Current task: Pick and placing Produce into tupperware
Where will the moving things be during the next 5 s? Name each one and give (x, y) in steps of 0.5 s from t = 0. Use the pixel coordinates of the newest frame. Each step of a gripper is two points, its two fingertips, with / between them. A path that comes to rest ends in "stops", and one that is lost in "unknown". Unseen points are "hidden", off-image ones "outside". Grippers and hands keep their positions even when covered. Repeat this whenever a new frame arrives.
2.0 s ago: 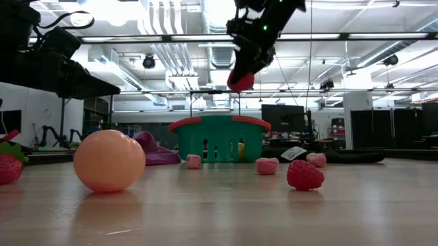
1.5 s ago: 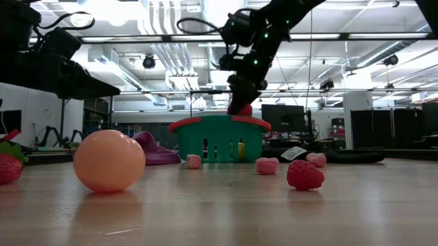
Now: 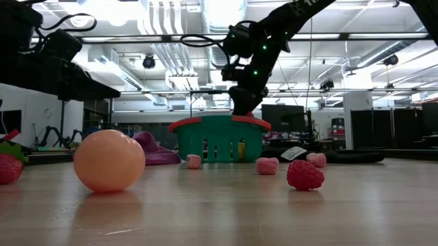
round red toy fruit: (243, 121) (242, 129) (241, 134) (240, 137) (240, 142) stops
robot's right gripper: (235, 123)/(241, 119) (237, 139)/(243, 133) (236, 135)/(243, 130) (236, 134)/(244, 128) (230, 88)/(240, 91) (255, 72)/(265, 81) (288, 103)/(300, 110) (301, 130)/(315, 136) (303, 143)/(318, 150) (309, 151)/(324, 157) (306, 158)/(322, 163)

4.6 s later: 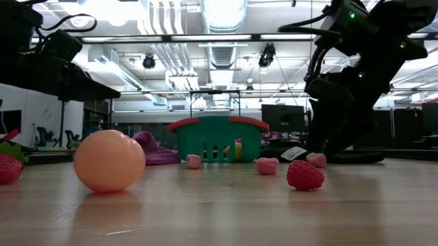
small pink toy food piece: (316, 161) (316, 161) (316, 161) (316, 161) (316, 159) (313, 153) (311, 147) (300, 127) (280, 94) (263, 76) hidden
robot's right gripper: (308, 151)/(323, 157) (304, 162)/(320, 167) (305, 161)/(320, 166) (308, 163)/(323, 167) (314, 165)/(323, 168) (317, 167)/(321, 168) (316, 160)/(319, 162) (300, 132)/(302, 134) (274, 87)/(274, 90) (259, 77)/(259, 78) (245, 85)/(246, 86)

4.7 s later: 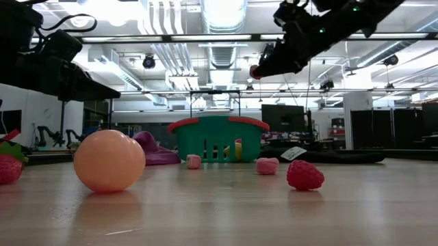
robot's right gripper: (254, 76)/(255, 77) (241, 102)/(243, 102) (236, 116)/(238, 116) (246, 125)/(247, 125) (247, 125)/(249, 125) (246, 125)/(249, 124) (245, 123)/(249, 122) (241, 83)/(244, 85) (268, 42)/(266, 50) (265, 97)/(264, 108) (261, 131)/(255, 134)

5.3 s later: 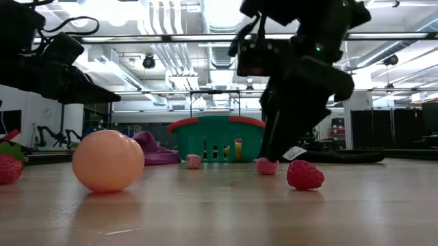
small pink toy food piece: (267, 166) (267, 166) (267, 166) (266, 165) (247, 126) (229, 86) (234, 97) (241, 105) hidden hidden hidden
robot's right gripper: (270, 159)/(264, 155) (268, 171)/(264, 165) (267, 169)/(264, 165) (266, 167)/(265, 165) (244, 124)/(243, 124) (225, 83)/(225, 83) (233, 98)/(235, 97) (239, 104)/(241, 104) (241, 116)/(243, 116) stops

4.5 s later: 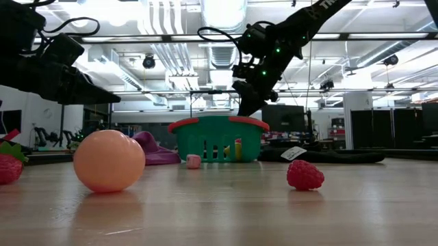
robot's right gripper: (240, 119)/(242, 118) (238, 119)/(244, 118) (228, 88)/(231, 93) (252, 62)/(252, 69) (290, 5)/(283, 20) outside/(294, 49) (303, 93)/(284, 114) (310, 148)/(289, 154) (310, 194)/(290, 184) (311, 194)/(296, 186) (312, 194)/(305, 190)

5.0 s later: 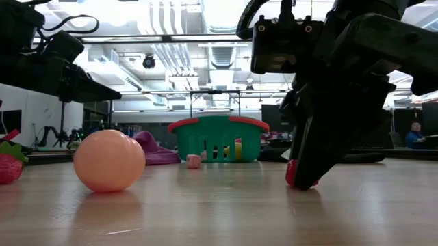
red toy raspberry: (303, 174) (291, 129) (278, 83) (269, 32) (252, 68) (257, 105) (252, 83) (245, 77) (238, 70) hidden hidden
robot's right gripper: (312, 194)/(305, 190) (311, 167)/(304, 167) (272, 112)/(264, 117) outside (236, 86)/(232, 92) (256, 122)/(255, 122) (257, 43)/(245, 55) (220, 19)/(216, 25) (234, 71)/(234, 73) (239, 104)/(240, 104) (236, 117)/(238, 117)

